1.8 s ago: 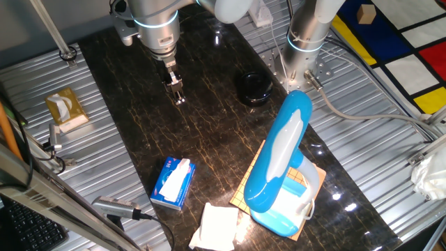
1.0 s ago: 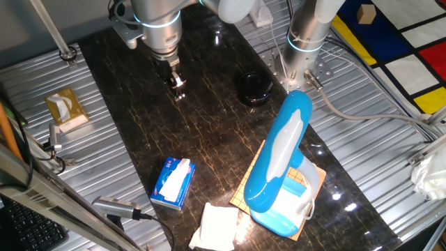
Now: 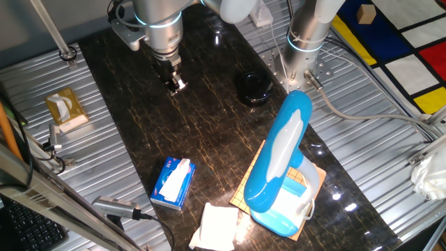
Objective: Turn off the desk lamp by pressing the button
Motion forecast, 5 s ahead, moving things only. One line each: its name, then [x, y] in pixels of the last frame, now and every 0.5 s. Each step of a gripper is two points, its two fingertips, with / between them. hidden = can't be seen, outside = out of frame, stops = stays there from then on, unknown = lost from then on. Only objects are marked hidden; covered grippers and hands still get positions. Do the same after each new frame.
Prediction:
gripper: [172, 93]/[172, 93] [172, 93]/[172, 93] [173, 94]/[173, 94] [173, 96]/[173, 96] [173, 104]/[173, 104] [173, 105]/[173, 105] stops

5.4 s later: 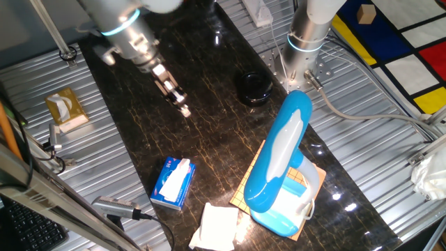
gripper: [189, 116]/[189, 116] [210, 130]/[210, 130] [216, 136]/[216, 136] [216, 135]/[216, 135] [216, 136]/[216, 136] [216, 136]/[216, 136] [217, 135]/[217, 135] [224, 140]/[224, 140] [233, 148]/[233, 148] [241, 156]/[241, 156] [243, 159]/[243, 159]

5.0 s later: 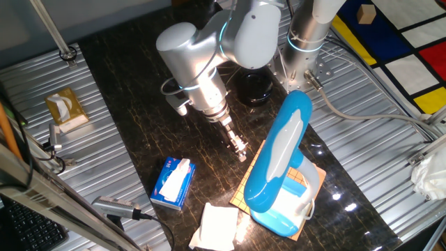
gripper: [243, 159]/[243, 159] [246, 163]/[246, 163] [250, 167]/[250, 167] [252, 169]/[252, 169] [255, 171]/[255, 171] [259, 175]/[259, 175] [260, 180]/[260, 180] [261, 185]/[261, 185] stops

